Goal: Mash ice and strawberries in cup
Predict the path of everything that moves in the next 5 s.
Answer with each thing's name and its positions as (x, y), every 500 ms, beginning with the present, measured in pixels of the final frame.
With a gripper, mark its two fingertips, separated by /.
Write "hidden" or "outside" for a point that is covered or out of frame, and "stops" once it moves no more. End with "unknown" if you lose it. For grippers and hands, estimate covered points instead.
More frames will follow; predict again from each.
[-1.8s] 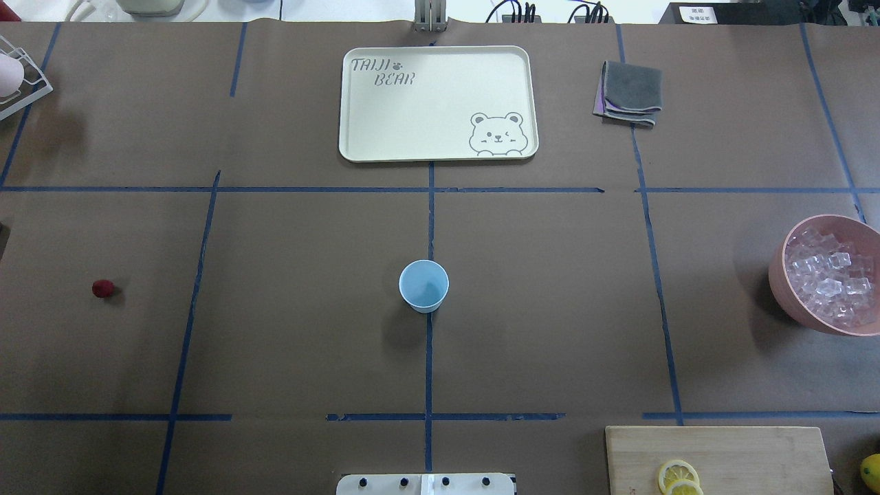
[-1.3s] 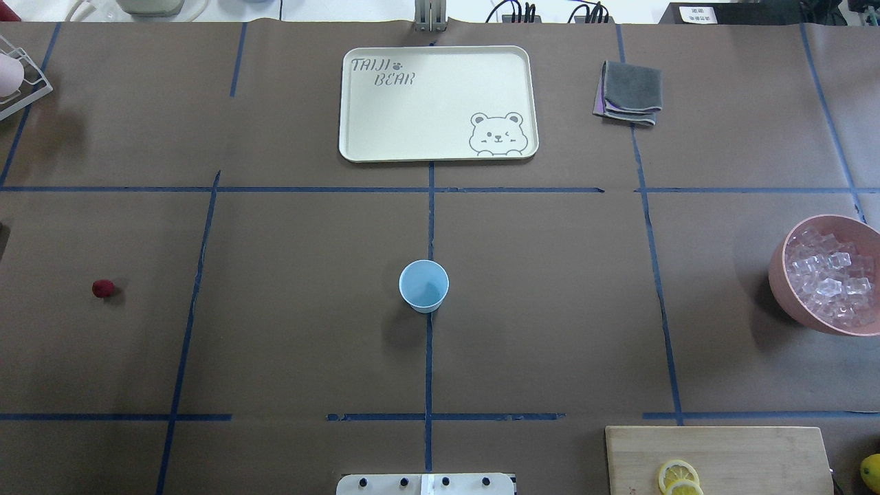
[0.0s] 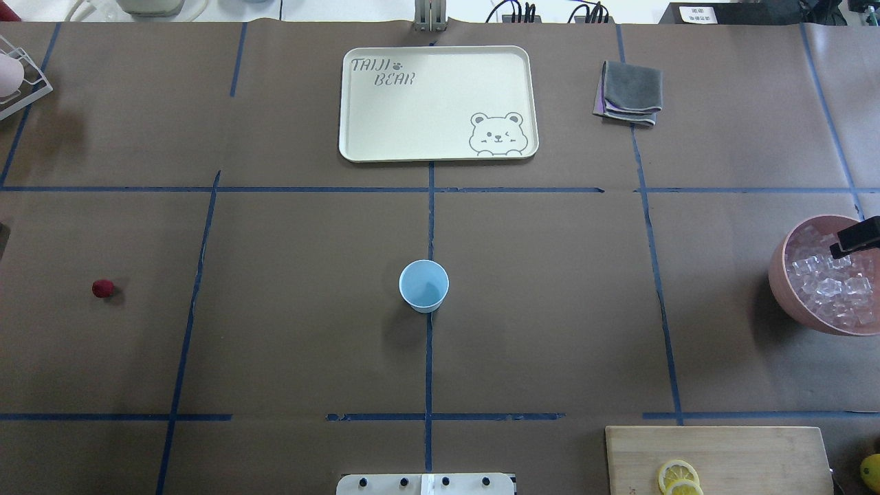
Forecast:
clear ice cube: (839, 260) (839, 261) (839, 262) (839, 263) (834, 258) (836, 227) (677, 228) (515, 229) (433, 247) (428, 268) (429, 280)
robot's right gripper: (834, 253)/outside (820, 249)/(871, 249) (814, 260)/(861, 260) (811, 265)/(847, 264) (823, 261)/(836, 261) (822, 223)/(835, 223) (689, 192)/(701, 195) (499, 217)/(512, 222) (422, 244)/(435, 249) (417, 264)/(430, 269) (414, 269)/(438, 278)

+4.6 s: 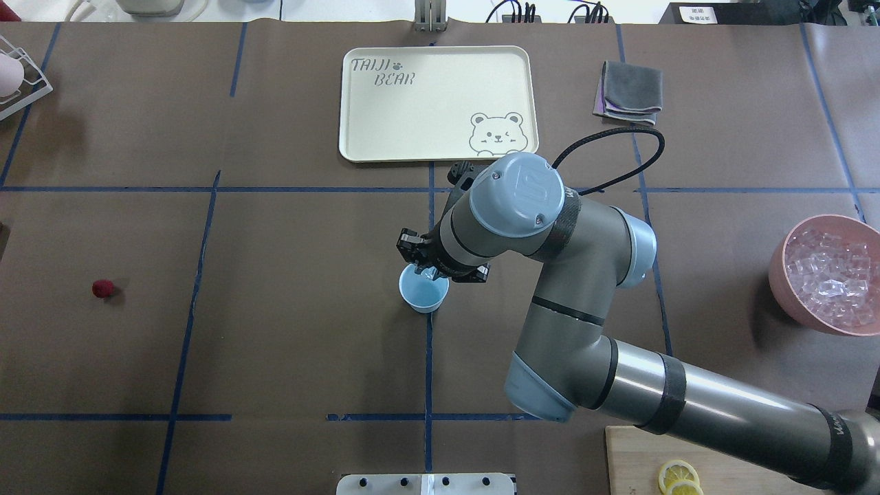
clear ice cube: (428, 272) (429, 282) (430, 292) stops
robot's right gripper: (418, 267)/(431, 272) (409, 266)/(443, 280) (424, 267)/(476, 288) (504, 216)/(555, 242) (676, 218)/(728, 238) (783, 247)/(838, 272) (804, 266)/(858, 290) (808, 272)/(858, 295) (809, 276)/(856, 298) (807, 281)/(848, 299) (813, 286)/(835, 296)

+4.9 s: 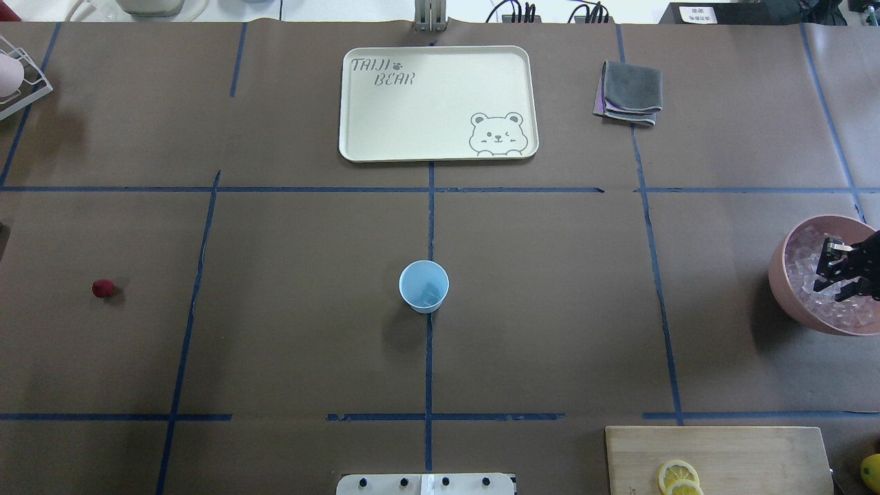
clear ice cube: (828, 292) (813, 278) (680, 240) (511, 251) (431, 273) (417, 286) stops
robot's right gripper: (812, 286)/(837, 297) (804, 276)/(819, 282) (672, 227)/(685, 236) (500, 247)/(513, 257) (415, 268)/(427, 277) (408, 274)/(425, 286) (429, 254)/(476, 289) (581, 222)/(631, 256) (736, 238)/(793, 254) (816, 255)/(877, 262) (827, 268)/outside

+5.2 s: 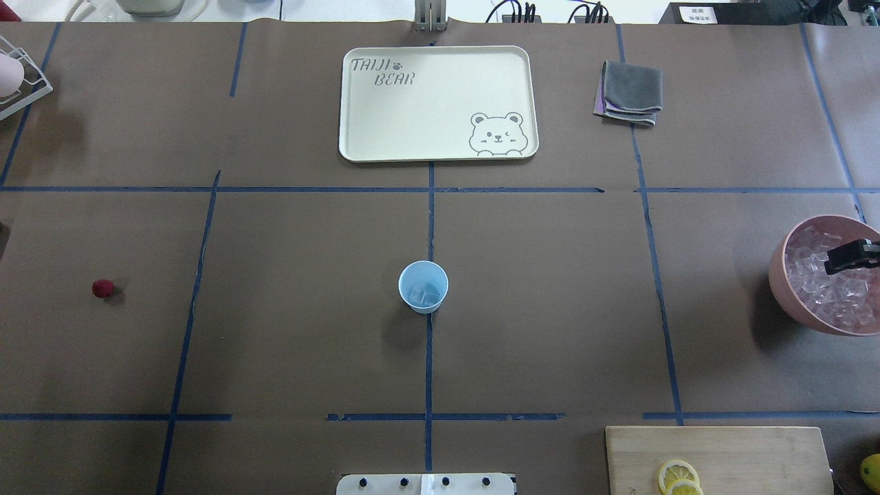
clear ice cube: (855, 286) (855, 286) (855, 286) (853, 282) (811, 247) (696, 201) (523, 243) (478, 260) (452, 272) (426, 285) (421, 287)
robot's right gripper: (827, 269)/outside (826, 280)/(878, 280) (832, 287)/(869, 288) (840, 283)/(856, 283) (828, 241)/(844, 242) (682, 194)/(696, 202) (509, 235)/(523, 245) (440, 265)/(453, 275) (425, 267)/(438, 277) (411, 260)/(442, 281) (483, 216)/(528, 254)

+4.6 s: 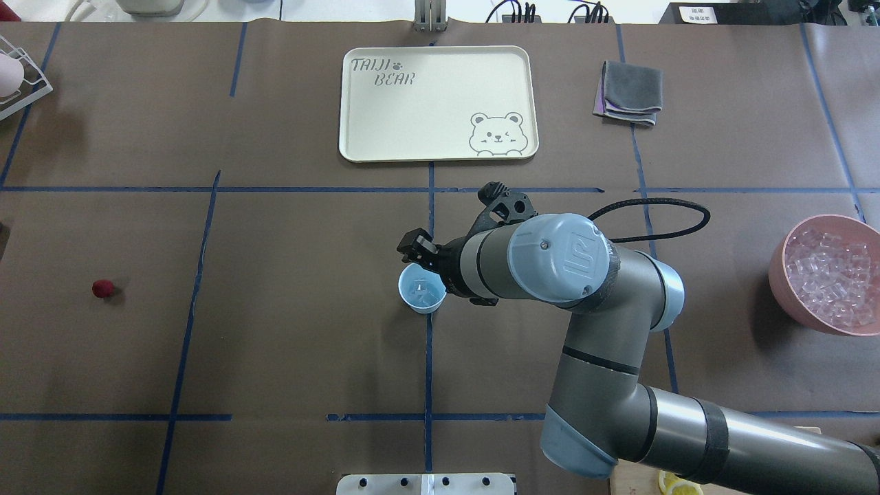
red strawberry: (103, 289) (103, 289) (103, 289) (103, 289) (103, 289) (103, 289) (103, 289) (103, 289) (111, 286) (134, 279) (289, 254)
robot's left gripper: outside outside outside (53, 259)/(98, 276) (70, 261)/(118, 274) (82, 265)/(129, 277) (83, 267)/(129, 279) (83, 270)/(125, 281) (102, 285)/(119, 289) (127, 275)/(142, 279) (289, 250)/(306, 249)
robot's right gripper: (409, 255)/(447, 282) (520, 199)/(564, 240) (739, 178)/(785, 212) (853, 187)/outside (878, 187)/outside (875, 181)/outside (870, 173)/outside (867, 167)/outside stops

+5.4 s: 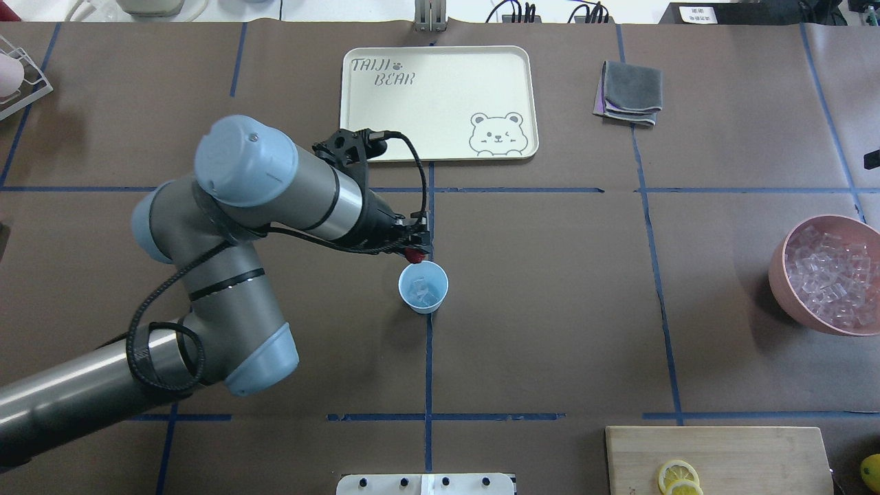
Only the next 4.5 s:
red strawberry: (414, 254) (423, 267) (431, 280) (432, 287) stops
robot's left gripper: (405, 253)/(422, 250) (430, 265)/(447, 261) (421, 270)/(438, 266) (401, 262)/(449, 251) (305, 202)/(351, 191) (109, 149)/(154, 142) outside/(40, 169) outside/(7, 205) outside/(1, 216) outside/(3, 220)

